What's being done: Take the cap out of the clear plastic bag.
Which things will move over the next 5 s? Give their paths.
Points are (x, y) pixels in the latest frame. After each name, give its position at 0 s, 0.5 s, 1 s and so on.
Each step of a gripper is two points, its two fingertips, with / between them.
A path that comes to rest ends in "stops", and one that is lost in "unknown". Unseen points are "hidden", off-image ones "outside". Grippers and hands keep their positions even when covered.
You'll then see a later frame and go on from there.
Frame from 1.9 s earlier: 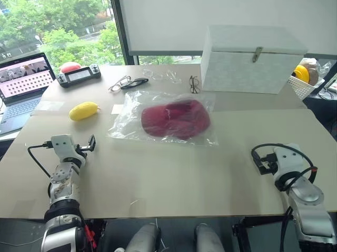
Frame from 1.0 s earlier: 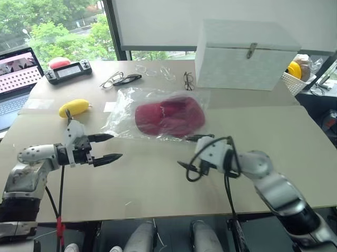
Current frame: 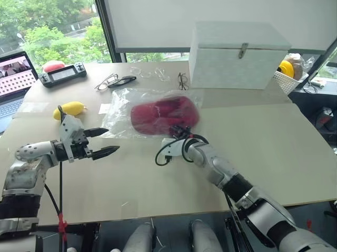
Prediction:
red baseball cap: (165, 115) (167, 116) (170, 127) (184, 127) (182, 118) (184, 118) (186, 117) (186, 116) (185, 116) (185, 116) (186, 114)
clear plastic bag: (153, 114) (153, 117) (156, 134) (170, 140) (171, 129) (174, 128) (177, 127) stops
left gripper: (109, 130)/(120, 147) (111, 129)/(122, 145) (114, 128)/(126, 143) (118, 127)/(129, 142) (121, 126)/(132, 141) (123, 126)/(134, 141) (125, 127)/(135, 142) (126, 127)/(135, 142) (125, 128)/(135, 143) stops
right gripper: (170, 134)/(172, 128) (173, 134)/(175, 131) (185, 144)/(186, 142) (207, 137)/(207, 135) (196, 125)/(198, 122) (165, 127)/(173, 118) (133, 130)/(148, 115) (122, 138)/(139, 122) (124, 140)/(139, 127) (130, 143)/(142, 133) (145, 144)/(152, 137)

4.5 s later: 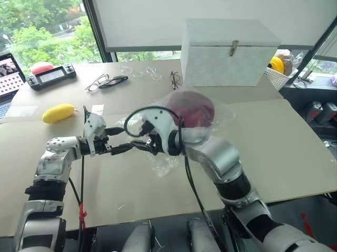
red baseball cap: (185, 116) (186, 114) (188, 112) (193, 111) (200, 112) stops
clear plastic bag: (176, 126) (178, 124) (180, 122) (186, 121) (196, 121) stops
left gripper: (126, 129)/(136, 144) (126, 130)/(136, 145) (126, 130)/(136, 145) (130, 130)/(139, 144) (132, 128)/(141, 143) (132, 128)/(141, 143) (132, 129)/(142, 144) (137, 131)/(146, 146) (141, 132)/(151, 148) (158, 140)/(167, 155) (156, 140)/(166, 154)
right gripper: (130, 143)/(142, 133) (145, 144)/(152, 137) (159, 145)/(163, 141) (178, 145)/(180, 142) (200, 146)/(202, 144) (194, 152)/(197, 148) (191, 153)/(195, 148) (191, 136)/(195, 131) (191, 119)/(195, 114) (186, 120)/(197, 107) (170, 140)/(192, 122)

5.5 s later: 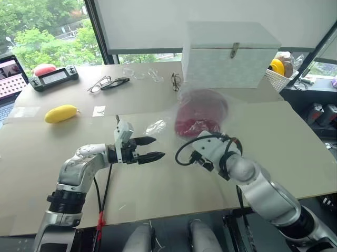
clear plastic bag: (199, 122) (199, 122) (200, 122) (202, 121) (203, 122) (203, 121) (204, 120) (204, 121) (204, 121) (204, 121) (205, 118)
left gripper: (156, 139)/(165, 154) (159, 141)/(168, 156) (161, 142)/(169, 157) (159, 143)/(167, 158) (159, 142)/(168, 158) (160, 143)/(168, 157) (160, 143)/(169, 157) (161, 143)/(169, 158) (161, 144)/(169, 159) (161, 143)/(169, 158) (163, 142)/(171, 157)
right gripper: (190, 153)/(206, 135) (193, 137)/(203, 127) (184, 146)/(200, 131) (198, 147)/(219, 127) (205, 142)/(230, 120) (207, 145)/(231, 127) (206, 144)/(229, 127) (201, 145)/(224, 129) (199, 161)/(220, 141) (208, 157)/(232, 138) (216, 139)/(224, 131)

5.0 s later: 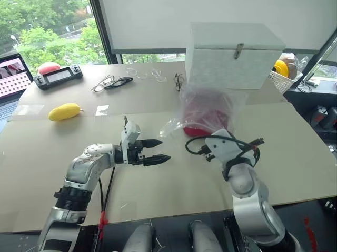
red baseball cap: (207, 113) (203, 114) (201, 115) (199, 118) (200, 120) (204, 120) (209, 120) (190, 124) (162, 145) (137, 153) (133, 150)
clear plastic bag: (205, 118) (201, 120) (199, 120) (198, 121) (202, 121) (205, 122) (209, 122) (204, 121) stops
left gripper: (163, 142)/(171, 157) (172, 149)/(182, 161) (186, 140)/(193, 142) (184, 130)/(191, 134) (187, 128)/(194, 132) (191, 128)/(195, 131) (195, 128)/(197, 130) (167, 132)/(168, 134) (128, 160)/(129, 162) (96, 162)/(96, 164) (91, 153)/(92, 155)
right gripper: (216, 139)/(224, 131) (198, 127)/(201, 124) (197, 123)/(200, 120) (196, 122)/(199, 119) (198, 121)/(201, 118) (198, 121)/(201, 118) (198, 121)/(202, 119) (197, 123)/(200, 121) (195, 125)/(198, 122) (194, 126)/(197, 123) (196, 129)/(199, 126)

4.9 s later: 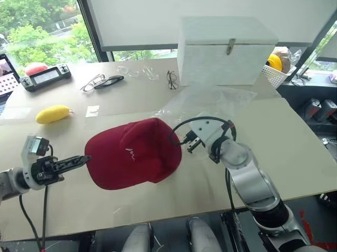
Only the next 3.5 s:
red baseball cap: (134, 154) (131, 136) (127, 118) (125, 110) (122, 115) stops
clear plastic bag: (204, 119) (204, 121) (205, 123) (208, 126) (210, 126) (211, 127) (228, 121) (239, 120)
left gripper: (91, 156)/(91, 158) (94, 142)/(95, 143) (97, 127)/(99, 128) (99, 121)/(101, 123) (92, 129)/(97, 129) (84, 136)/(98, 135) (75, 139)/(96, 138) (68, 140)/(93, 139)
right gripper: (195, 128)/(199, 125) (197, 133)/(202, 128) (199, 138)/(206, 132) (201, 143)/(215, 136) (204, 148)/(222, 136) (206, 144)/(224, 132) (234, 135)/(257, 132) (247, 136)/(272, 135)

